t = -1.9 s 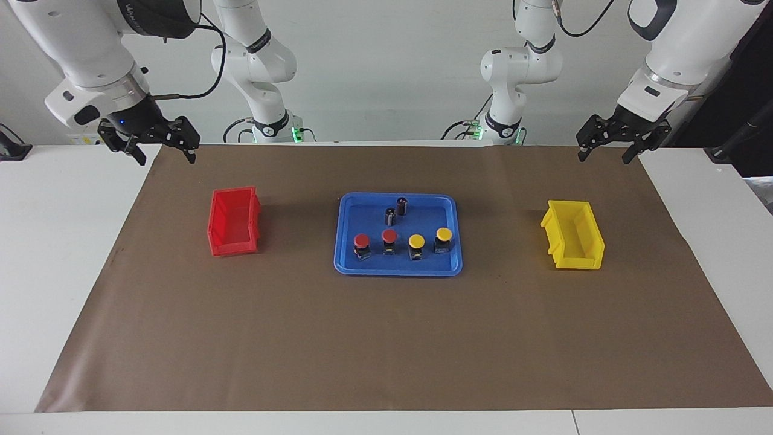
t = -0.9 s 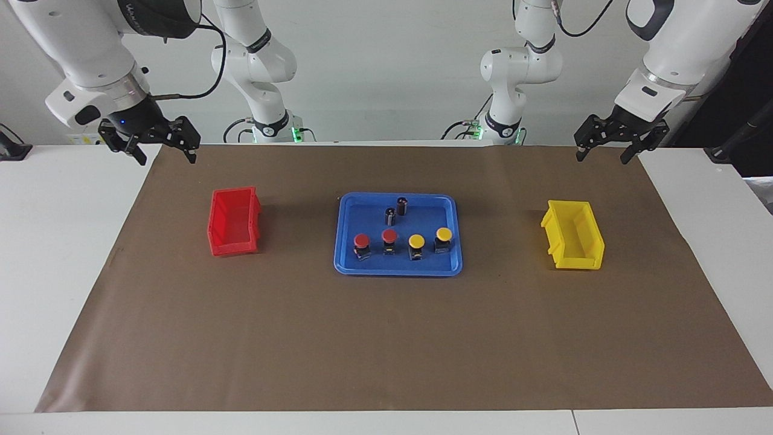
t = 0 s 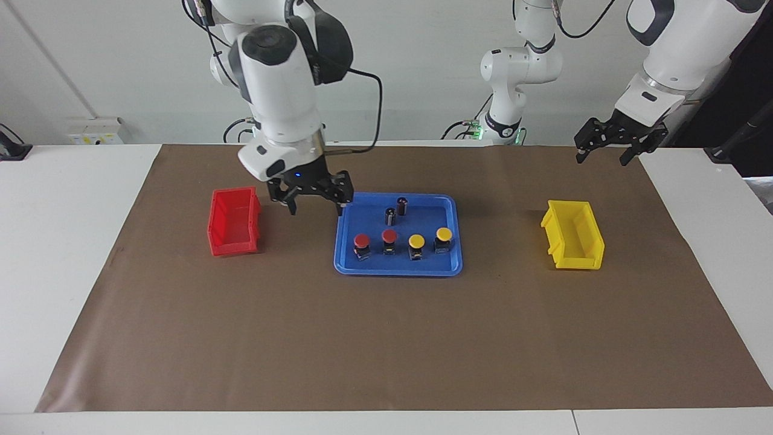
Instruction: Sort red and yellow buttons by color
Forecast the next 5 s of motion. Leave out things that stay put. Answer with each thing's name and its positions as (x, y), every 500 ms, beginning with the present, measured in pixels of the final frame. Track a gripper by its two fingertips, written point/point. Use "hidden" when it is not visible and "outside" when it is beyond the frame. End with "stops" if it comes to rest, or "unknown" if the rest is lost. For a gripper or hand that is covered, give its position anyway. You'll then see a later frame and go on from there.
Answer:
red button: (361, 247) (361, 247) (361, 247) (361, 247) (361, 247) (361, 247) (317, 234) (258, 213) (221, 199) (228, 205) (234, 209)
robot's left gripper: (582, 160)/(623, 162) (578, 163)/(618, 165) (541, 180)/(579, 178) (472, 206)/(506, 202) (447, 224)/(479, 220) (434, 233)/(465, 229) (432, 235)/(459, 231) (435, 238)/(461, 234) (431, 240)/(455, 236) stops
robot's right gripper: (288, 209)/(331, 211) (342, 246)/(378, 245) (340, 248)/(370, 246) (350, 247)/(374, 245) (349, 246)/(371, 244) (353, 246)/(368, 245) (324, 238)/(340, 236) (225, 200)/(242, 199) (210, 198)/(226, 196) (219, 204)/(233, 202) (224, 207)/(238, 205)

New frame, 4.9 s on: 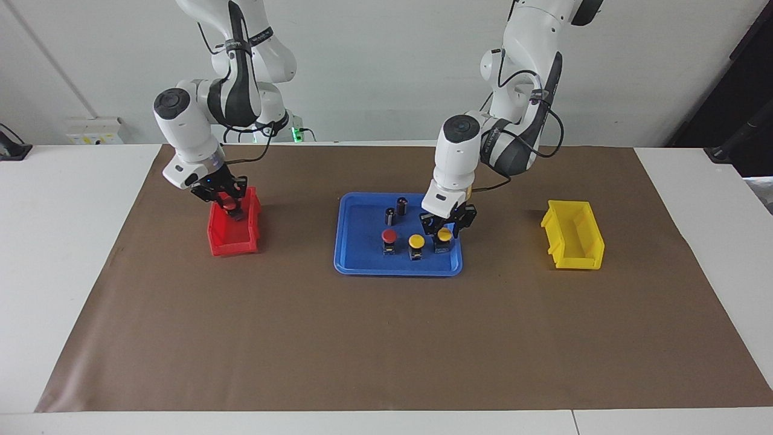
red button: (389, 242) (389, 242) (389, 242) (389, 242) (389, 242) (389, 242) (389, 242) (389, 242) (389, 242) (383, 239) (294, 225)
yellow button: (443, 240) (452, 236) (470, 229) (590, 206) (588, 216) (577, 219) stops
robot's left gripper: (435, 241)/(454, 237) (439, 240)/(454, 236) (465, 228)/(479, 224) (591, 202)/(607, 198) (590, 214)/(605, 211) (573, 218)/(587, 217) (570, 221)/(584, 220) (569, 221)/(583, 220) (569, 221)/(586, 219) (568, 221)/(591, 219) (574, 213)/(602, 210)
robot's right gripper: (224, 207)/(238, 205) (226, 206)/(240, 205) (223, 206)/(246, 203) (222, 203)/(246, 199) (309, 208)/(337, 206) (373, 236)/(400, 235) (379, 242)/(406, 240) (376, 244)/(402, 242) (378, 245)/(397, 244) (378, 245)/(392, 244) (266, 224)/(282, 224)

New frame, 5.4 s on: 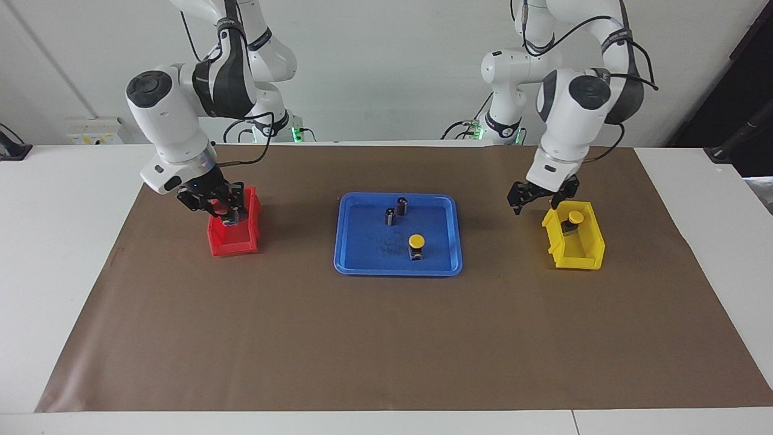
red button: (225, 214) (226, 221) (228, 224) (233, 227) stops
yellow button: (415, 247) (415, 247) (415, 247) (415, 247) (415, 247) (415, 247) (415, 247) (424, 246) (482, 244) (539, 243) (588, 247)
robot's left gripper: (518, 213)/(552, 208) (438, 220)/(471, 214) (405, 245)/(436, 237) (404, 247)/(429, 241) (405, 246)/(426, 240) (406, 246)/(425, 240) (406, 246)/(425, 240) (407, 247)/(424, 242) (435, 243)/(449, 238) (548, 241)/(564, 237) (593, 245)/(609, 243)
robot's right gripper: (217, 216)/(232, 215) (220, 225)/(234, 223) (221, 227)/(235, 226) (225, 229)/(239, 228) (226, 231)/(241, 230) (221, 231)/(245, 228) (206, 221)/(234, 218) (187, 199)/(228, 194) (167, 168)/(211, 165) (124, 165)/(171, 167) (127, 163)/(173, 165)

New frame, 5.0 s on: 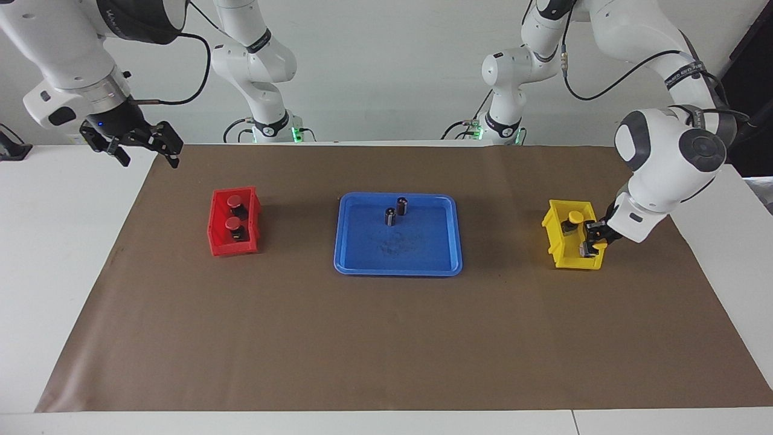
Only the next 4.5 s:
robot's left gripper: (591, 244)/(607, 243) (581, 235)/(596, 234) (577, 242)/(591, 241) (573, 244)/(588, 243) (574, 243)/(592, 242) (581, 232)/(607, 230) (593, 202)/(631, 199) (602, 173)/(645, 171) (596, 163)/(641, 163) unknown

